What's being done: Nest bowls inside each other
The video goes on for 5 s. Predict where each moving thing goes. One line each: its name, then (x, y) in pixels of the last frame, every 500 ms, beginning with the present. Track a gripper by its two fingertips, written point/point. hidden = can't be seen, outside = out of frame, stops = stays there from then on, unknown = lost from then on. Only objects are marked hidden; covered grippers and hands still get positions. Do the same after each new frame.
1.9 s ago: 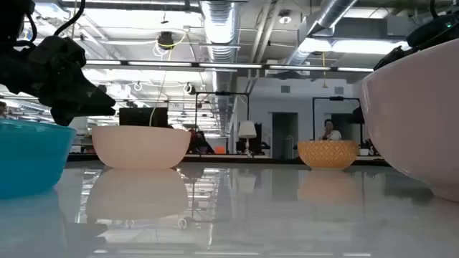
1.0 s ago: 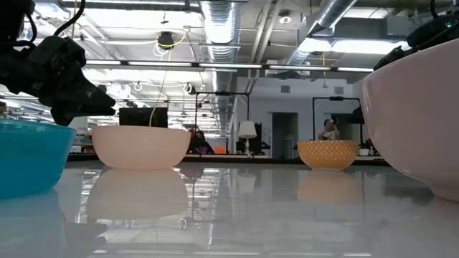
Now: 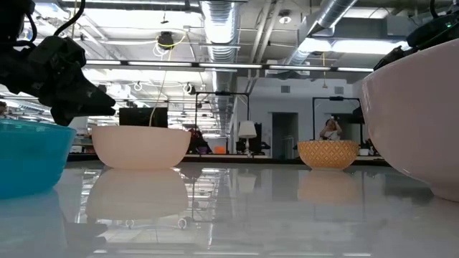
peach plastic bowl: (141, 147) (141, 147) (141, 147) (141, 147) (141, 147) (141, 147) (141, 147) (186, 102) (242, 46) (302, 24) (367, 50)
robot's left gripper: (113, 110)/(113, 103) (112, 111)/(112, 102) (119, 92)/(120, 80) (118, 68)/(120, 66) (110, 71)/(113, 71) (105, 78)/(112, 76) (105, 82)/(113, 81) stops
robot's right gripper: (354, 121)/(347, 128) (354, 121)/(347, 128) (354, 121)/(347, 128) (331, 70)/(332, 85) (270, 20)/(275, 37) (208, 77)/(220, 89) (178, 119)/(194, 127) (175, 153)/(188, 158) (219, 97)/(220, 98) (368, 27)/(369, 29) outside

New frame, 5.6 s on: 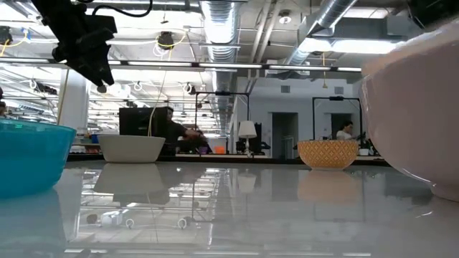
grey-beige bowl: (131, 148) (131, 148) (131, 148) (131, 148) (131, 148) (131, 148) (131, 148) (131, 148) (131, 148) (131, 148) (143, 134)
robot's left gripper: (103, 86)/(112, 85) (102, 86)/(112, 85) (103, 86)/(112, 85) (102, 86)/(112, 85) (102, 86)/(112, 85) (102, 86)/(112, 85) (104, 94)/(112, 95) (102, 100)/(109, 101) (87, 108)/(95, 109) (76, 112)/(83, 112) (74, 113)/(83, 112)
robot's right gripper: outside outside outside outside outside outside (301, 17)/(301, 18) (203, 56)/(203, 58) (160, 83)/(162, 85) (160, 115)/(172, 124) (160, 140)/(173, 149)

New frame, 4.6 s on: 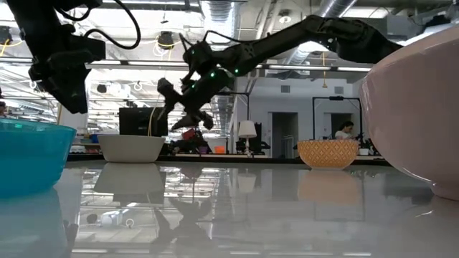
grey-beige bowl: (131, 148) (145, 130) (159, 112) (174, 93) (271, 28) (352, 10) (414, 27) (436, 52) (446, 75) (448, 90) (448, 90)
robot's left gripper: (76, 112)/(84, 112) (74, 113)/(83, 112) (75, 113)/(83, 112) (82, 111)/(89, 110) (107, 100)/(115, 98) (119, 91)/(126, 91) (122, 92)/(129, 93) (125, 92)/(132, 92) stops
robot's right gripper: (160, 119)/(173, 129) (159, 143)/(172, 152) (158, 143)/(159, 144) (197, 103)/(198, 103) (280, 39)/(281, 39) (383, 9)/(384, 10) outside outside outside outside (353, 77)/(375, 86)

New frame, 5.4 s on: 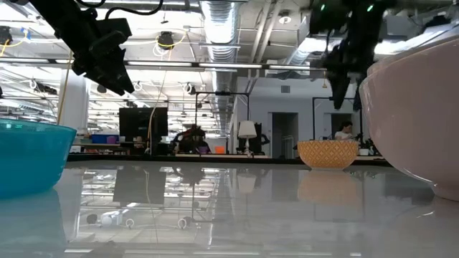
peach plastic bowl: (448, 97) (448, 97) (448, 97) (448, 97) (448, 97) (448, 97) (448, 97) (448, 93) (448, 88) stops
orange patterned bowl: (328, 154) (326, 154) (323, 154) (328, 109) (348, 28) (409, 18) (439, 50) hidden hidden hidden hidden
robot's left gripper: (124, 94)/(132, 91) (124, 94)/(133, 91) (123, 94)/(132, 91) (124, 94)/(130, 93) (145, 81)/(141, 79) (154, 71)/(148, 66) (152, 74)/(151, 65) (150, 75)/(153, 64) (149, 76)/(152, 64) (147, 78)/(150, 68) (120, 99)/(117, 91)
robot's right gripper: (339, 114)/(357, 115) (335, 154)/(349, 153) (340, 159)/(342, 159) (348, 121)/(350, 121) (369, 42)/(372, 43) outside outside outside outside (456, 8)/outside (194, 31)/(211, 54)

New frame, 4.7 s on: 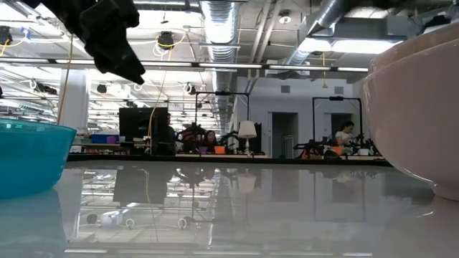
peach plastic bowl: (448, 86) (448, 86) (448, 86) (448, 86) (448, 86) (448, 86) (448, 85) (448, 80) (448, 80) (448, 78) (448, 76)
translucent blue bowl: (18, 158) (18, 158) (18, 158) (27, 153) (44, 82) hidden hidden (439, 39) (452, 37) hidden hidden
robot's left gripper: (143, 83)/(144, 74) (105, 104)/(100, 96) (93, 103)/(91, 92) (94, 99)/(84, 89) (92, 99)/(82, 91) (95, 98)/(87, 91) (96, 97)/(89, 90) (97, 97)/(91, 89) stops
robot's right gripper: (319, 5)/(343, 26) (144, 60)/(161, 83) (81, 82)/(105, 105) (50, 149)/(84, 167) (80, 132)/(82, 134) outside (445, 10)/(446, 11) outside outside outside outside

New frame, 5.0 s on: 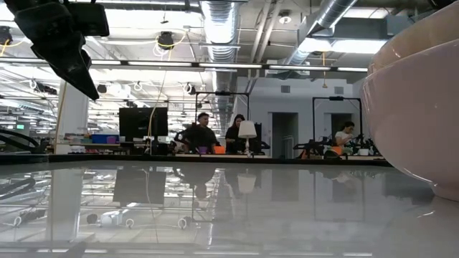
peach plastic bowl: (448, 76) (448, 76) (448, 76) (448, 76) (448, 76) (448, 83) (448, 90) (448, 97) stops
robot's left gripper: (97, 97)/(94, 89) (97, 97)/(94, 89) (97, 97)/(94, 89) (97, 97)/(94, 89) (97, 97)/(94, 89) (97, 97)/(94, 89) (98, 96)/(93, 90) (110, 87)/(107, 75) outside outside (111, 45)/(108, 39)
robot's right gripper: outside outside outside outside outside outside outside outside outside (345, 41)/(345, 41) (375, 100)/(374, 100)

